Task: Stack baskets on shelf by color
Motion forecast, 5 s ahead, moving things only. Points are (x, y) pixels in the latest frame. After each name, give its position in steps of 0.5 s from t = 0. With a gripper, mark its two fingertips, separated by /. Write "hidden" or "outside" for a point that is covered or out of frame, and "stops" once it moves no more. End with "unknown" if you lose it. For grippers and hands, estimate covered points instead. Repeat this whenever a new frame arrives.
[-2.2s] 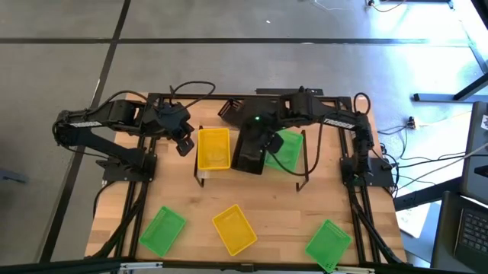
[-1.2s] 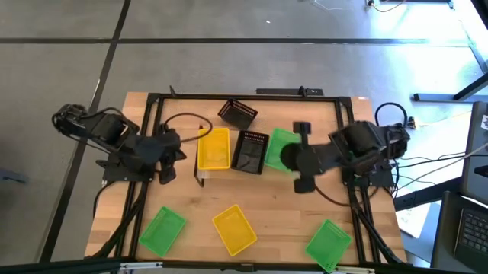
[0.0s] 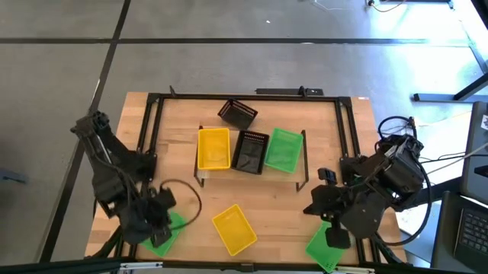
green plastic basket: (329, 245) (329, 245) (329, 245) (329, 245) (329, 245) (329, 245) (329, 245) (329, 245) (329, 246) (324, 247) (307, 246)
robot's left gripper: (173, 223)/(173, 223) (159, 250)/(159, 250) (165, 245)/(165, 245) (169, 244)/(169, 244) (169, 244)/(169, 244) (170, 243)/(170, 243) (170, 243)/(170, 243) (174, 240)/(174, 240) stops
robot's right gripper: (304, 212)/(304, 212) (292, 226)/(292, 226) (310, 244)/(310, 244) (307, 253)/(307, 248) (303, 261)/(301, 254) (300, 253)/(297, 247) (322, 236)/(318, 231) (325, 232)/(321, 228) (324, 231)/(320, 227) (323, 230)/(322, 229) (312, 239)/(312, 239)

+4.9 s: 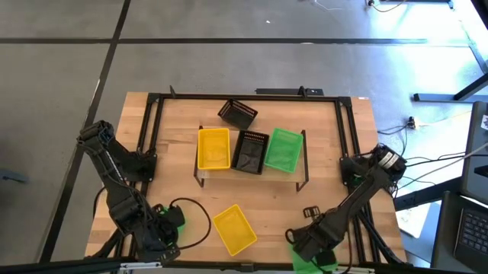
green plastic basket: (312, 250) (285, 230) (277, 188) (273, 153) (282, 137) (292, 137) (288, 143) (286, 148) (286, 145) stops
robot's left gripper: (177, 241)/(177, 241) (189, 226)/(189, 226) (196, 222)/(196, 222) stops
robot's right gripper: (316, 238)/(316, 238) (301, 222)/(301, 222) (282, 188)/(282, 188) (286, 155)/(286, 155) (288, 144)/(288, 144) (303, 156)/(303, 156) (298, 161)/(298, 161) (296, 159)/(298, 160) (298, 152)/(300, 153) stops

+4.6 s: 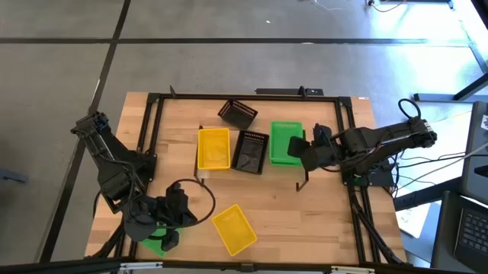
robot's left gripper: (198, 222)/(198, 222) (198, 222)/(198, 222) (198, 222)/(198, 222) (198, 222)/(198, 222) (198, 222)/(198, 222) (198, 222)/(198, 222) (202, 209)/(202, 209) (204, 201)/(205, 202) (191, 230)/(194, 233) (176, 247)/(179, 250) (177, 238)/(179, 241)
robot's right gripper: (297, 151)/(300, 152) (297, 151)/(300, 151) (298, 151)/(300, 151) (300, 151)/(302, 151) (299, 153)/(301, 153) (298, 151)/(302, 151) (297, 141)/(300, 140) (292, 145)/(294, 141) (290, 184)/(290, 178) (299, 207)/(298, 201) (299, 207)/(297, 201)

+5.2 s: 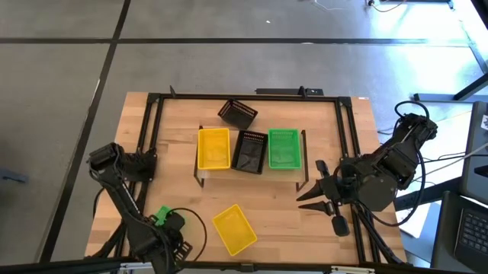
green plastic basket: (162, 231) (162, 231) (162, 231) (164, 231) (167, 228) (169, 224) (174, 220) (197, 214) (221, 205) (237, 198) (242, 196)
robot's left gripper: (175, 235)/(178, 237) (177, 235)/(180, 238) (177, 233)/(180, 235) (179, 231)/(182, 233) (183, 230)/(183, 230) (176, 229)/(176, 229) (178, 238)/(178, 238) (205, 234)/(205, 234) (221, 224)/(221, 224) (236, 215)/(236, 215) (237, 214)/(237, 214)
robot's right gripper: (299, 207)/(297, 201) (299, 207)/(297, 201) (299, 207)/(297, 201) (299, 207)/(297, 201) (299, 207)/(297, 201) (299, 207)/(297, 201) (299, 207)/(297, 201) (297, 202)/(296, 195) (294, 196)/(294, 190) (288, 201)/(286, 191) (274, 201)/(271, 192)

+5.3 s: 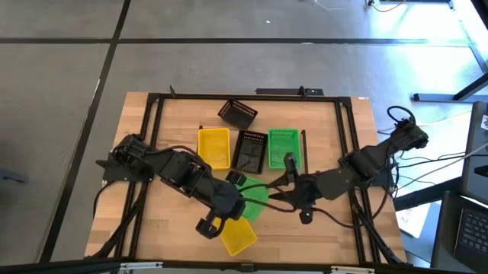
green plastic basket: (243, 197) (245, 194) (246, 191) (248, 189) (250, 184) (254, 175) (266, 158) (276, 145) (282, 146) (286, 146) (287, 145)
robot's left gripper: (239, 214)/(239, 214) (241, 210)/(241, 210) (243, 206)/(243, 206) (244, 205)/(244, 205) (247, 199)/(245, 203) (247, 194)/(245, 199) (252, 180)/(250, 185) (243, 169)/(243, 175) (243, 169)/(242, 174) (243, 169)/(242, 174) (235, 172)/(235, 177)
robot's right gripper: (269, 197)/(266, 187) (264, 198)/(261, 189) (265, 198)/(261, 191) (265, 198)/(264, 198) (265, 197)/(265, 197) (266, 196)/(266, 196) (266, 182)/(266, 182) (286, 162)/(286, 162) (288, 161)/(288, 161) (290, 163)/(290, 161) (287, 172)/(287, 164)

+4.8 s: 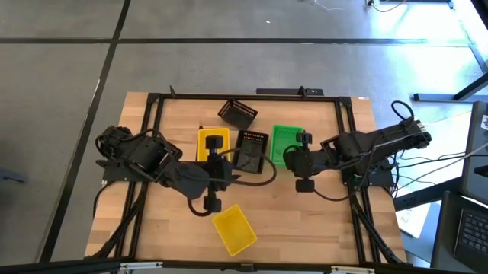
yellow plastic basket: (234, 230) (234, 230) (234, 230) (234, 230) (234, 230) (234, 230) (234, 230) (234, 229) (233, 230) (229, 237) (222, 243)
robot's left gripper: (242, 169)/(242, 174) (224, 194)/(226, 198) (219, 209)/(221, 212) (221, 215)/(223, 218) (222, 213)/(224, 216) (223, 212)/(225, 215) (223, 211)/(226, 214) (224, 210)/(226, 213) (223, 211)/(225, 213) (225, 219)/(225, 219) (215, 212)/(215, 212)
robot's right gripper: (288, 167)/(288, 160) (288, 183)/(287, 175) (290, 220)/(285, 211) (295, 232)/(289, 222) (301, 240)/(295, 230) stops

